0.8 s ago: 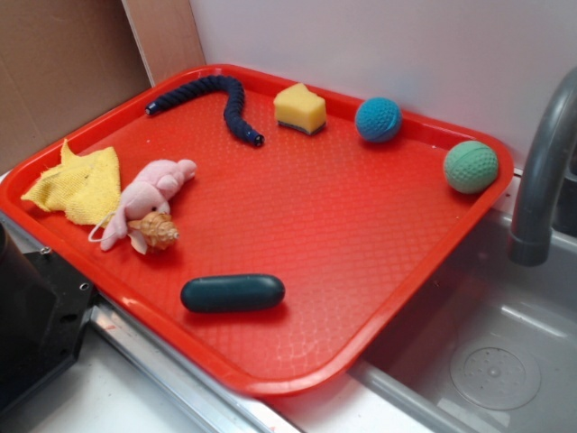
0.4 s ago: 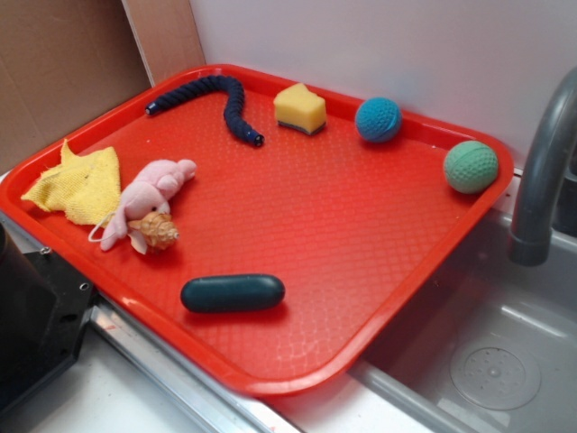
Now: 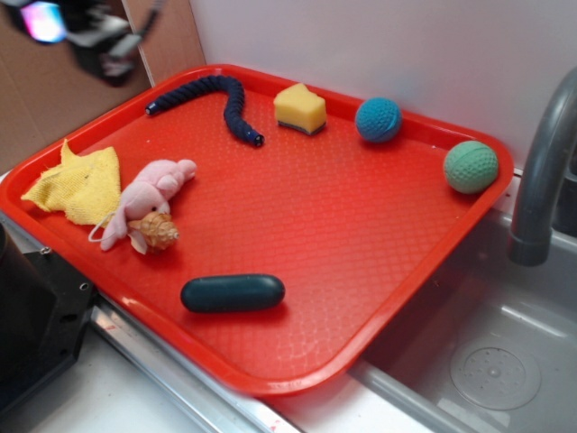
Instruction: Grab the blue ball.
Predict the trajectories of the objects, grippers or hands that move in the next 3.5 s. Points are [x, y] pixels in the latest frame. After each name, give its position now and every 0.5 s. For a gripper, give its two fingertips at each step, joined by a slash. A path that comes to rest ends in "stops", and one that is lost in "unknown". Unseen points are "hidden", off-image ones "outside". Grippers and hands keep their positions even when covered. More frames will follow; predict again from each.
yellow sponge: [299, 109] [299, 109] [299, 109] [299, 109] [301, 108] [299, 107] [293, 107] [286, 106]
robot's right gripper: [66, 49]/[122, 78] [98, 42]/[150, 71] [187, 76]/[237, 109] [281, 84]/[329, 113] [327, 105]/[369, 138] [362, 119]/[402, 151] [365, 129]/[390, 149] [236, 56]/[260, 68]

